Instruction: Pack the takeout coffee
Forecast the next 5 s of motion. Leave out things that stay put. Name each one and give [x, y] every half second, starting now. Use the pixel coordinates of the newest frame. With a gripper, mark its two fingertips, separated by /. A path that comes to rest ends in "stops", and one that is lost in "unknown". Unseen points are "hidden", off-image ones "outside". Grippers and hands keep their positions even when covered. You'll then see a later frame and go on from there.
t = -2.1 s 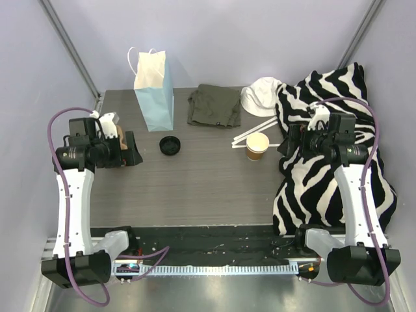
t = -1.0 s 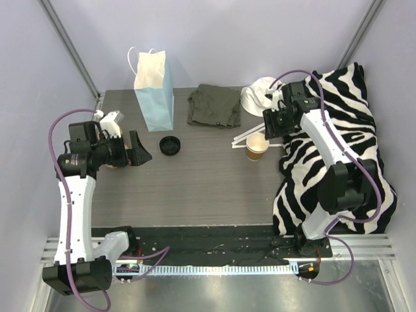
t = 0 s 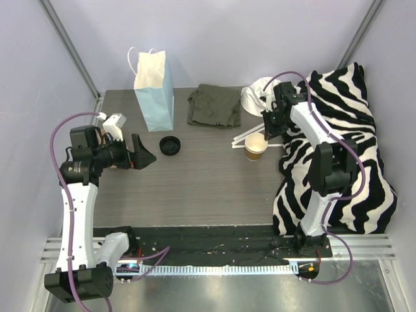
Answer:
brown paper cup: [255, 146] [255, 146] [251, 149] [243, 160] [241, 165] [242, 166] [223, 170] [207, 179] [209, 187] [208, 194] [211, 199]
brown paper cup: [255, 148] [254, 148] [249, 151] [242, 162] [241, 168] [242, 168] [220, 170] [205, 180] [206, 187] [205, 194] [209, 201]
robot's left gripper: [137, 155]/[155, 157] [139, 152]/[157, 153] [149, 152]/[165, 154] [208, 160]/[217, 162] [229, 165]/[234, 165] [231, 166]/[235, 166] [233, 169]/[233, 169] [217, 169]/[220, 168] [190, 166]/[201, 164] [185, 162]/[196, 165] [182, 162]/[195, 169]
robot's right gripper: [266, 139]/[267, 139] [265, 142]/[267, 141] [262, 141]/[262, 141] [253, 155]/[254, 155] [252, 158]/[252, 158] [251, 159]/[251, 159] [246, 163]/[255, 158] [236, 164]/[245, 158] [217, 177]/[224, 173] [215, 183]/[219, 182] [218, 191]/[218, 191]

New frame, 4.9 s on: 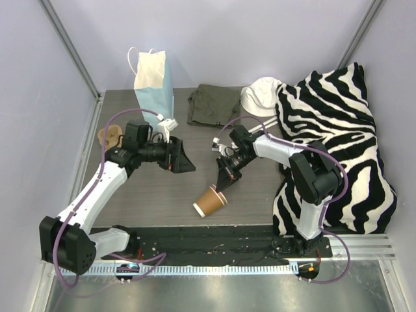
brown paper cup: [211, 201] [212, 188] [213, 185] [215, 183] [225, 169] [243, 147] [263, 160] [270, 158] stops
brown paper cup: [209, 202] [210, 189] [211, 187] [210, 187] [205, 189] [199, 193] [198, 185] [197, 182] [197, 178] [201, 167] [203, 166]
robot's left gripper: [183, 162]/[195, 168] [191, 172]/[200, 192] [199, 177]/[207, 198] [198, 181]/[204, 197] [194, 184]/[199, 199] [185, 190]/[190, 205] [184, 185]/[191, 198] [183, 184]/[191, 197] [186, 182]/[193, 195] [189, 169]/[196, 185] [191, 166]/[198, 183]
robot's right gripper: [218, 191]/[218, 191] [218, 177]/[218, 177] [219, 176]/[219, 176] [221, 172]/[222, 172] [226, 168]/[226, 168] [248, 143]/[248, 143] [262, 157]/[262, 157] [264, 160]/[269, 155] [248, 152]/[262, 140] [224, 149]/[234, 145] [210, 158]/[214, 157]

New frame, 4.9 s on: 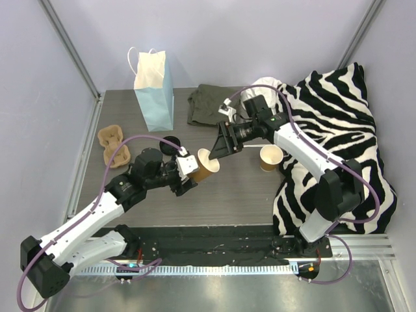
brown paper cup: [203, 167] [207, 162] [213, 178] stops
black cup lid: [170, 145] [170, 145] [170, 145] [170, 145] [170, 145] [168, 145] [165, 144] [164, 140] [161, 140] [158, 144] [157, 144]
black cup lid: [170, 146] [170, 146] [170, 146] [170, 146] [170, 146] [168, 146] [165, 145] [164, 140] [162, 141] [159, 145] [158, 146]
robot's left gripper: [191, 167]/[198, 183] [174, 160]/[189, 181] [156, 162]/[173, 175] [160, 154]/[173, 165] [167, 144]/[176, 153] [169, 149]/[175, 155] [171, 150]/[172, 150] [173, 145]/[173, 146] [167, 142]/[168, 143] [165, 147]/[166, 147] [164, 147]/[165, 147]
robot's right gripper: [210, 157]/[217, 156] [217, 155]/[217, 155] [221, 170]/[221, 170] [217, 172]/[223, 167] [219, 166]/[229, 159] [223, 162]/[233, 156] [222, 162]/[232, 156] [219, 158]/[228, 152] [189, 144]/[200, 142] [174, 144]/[183, 145] [169, 145]/[177, 146]

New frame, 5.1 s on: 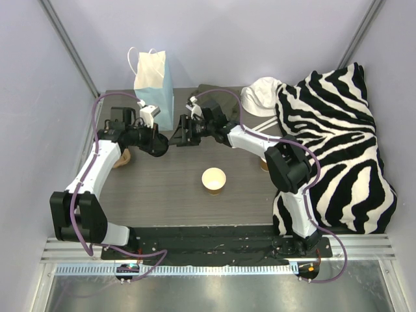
black cup lid: [157, 144] [155, 144] [156, 147] [166, 153] [186, 165] [181, 163] [166, 160] [155, 153] [174, 150] hidden hidden
black cup lid: [157, 146] [162, 154] [174, 166] [177, 165] [177, 166] [176, 165] [164, 161] [153, 155] [153, 155] hidden hidden
robot's left gripper: [164, 147]/[165, 147] [164, 147]/[165, 147] [162, 148]/[163, 148] [171, 156]/[172, 157] [194, 168]/[194, 168] [188, 165]/[189, 165] [173, 163]/[174, 163] [158, 152]/[159, 152] [178, 157]/[179, 158] [195, 166]/[196, 167] [201, 171]/[202, 172]
robot's right gripper: [169, 144]/[177, 146] [166, 144]/[173, 145] [166, 148]/[175, 148] [188, 141]/[197, 138] [229, 130]/[239, 131] [226, 132]/[236, 132] [226, 132]/[236, 133] [226, 132]/[236, 133] [226, 134]/[238, 131] [215, 148]/[224, 148] [203, 153]/[210, 152]

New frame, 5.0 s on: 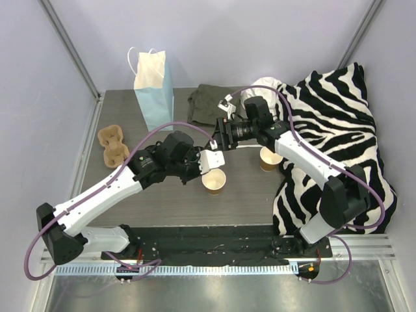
black cup lid: hidden hidden hidden hidden hidden hidden [220, 158] [219, 158] [217, 160] [213, 166] [212, 169]
robot's left gripper: [202, 172]/[203, 173] [204, 173]/[205, 175] [198, 156]/[206, 180] [182, 161]/[193, 161] [192, 157]/[194, 145] [195, 157]/[196, 144] [208, 158]/[208, 149] [215, 156]/[216, 154] [213, 154]/[213, 154] [211, 165]/[211, 165] [210, 170]/[210, 169]
robot's right gripper: [203, 152]/[209, 151] [203, 161]/[206, 161] [213, 147]/[215, 145] [241, 143]/[243, 137] [229, 155]/[231, 151] [224, 156]/[225, 154] [222, 157]/[223, 155] [222, 158]/[223, 156] [235, 173]/[239, 153] [232, 157]/[247, 137] [232, 150]/[243, 145]

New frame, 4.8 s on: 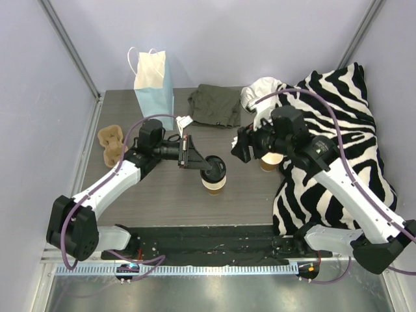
black cup lid: [213, 169] [212, 169] [212, 167] [213, 165] [213, 163] [213, 161] [217, 158] [220, 167] [218, 174] [215, 177] [214, 178]
robot's left gripper: [210, 167]/[211, 167] [208, 168]/[209, 168] [211, 165]/[211, 164] [211, 161]/[211, 161] [211, 160]/[211, 159] [211, 158]/[211, 157] [209, 162]/[210, 156] [167, 147]/[177, 142] [151, 150]/[166, 147] stops
robot's right gripper: [232, 152]/[246, 143] [229, 158]/[236, 154] [226, 157]/[231, 154] [224, 158]/[229, 154] [222, 157]/[227, 153] [222, 156]/[224, 154] [225, 154]/[225, 154] [232, 158]/[232, 158] [220, 165]/[220, 165] [219, 168]/[219, 168] [219, 168]/[219, 168]

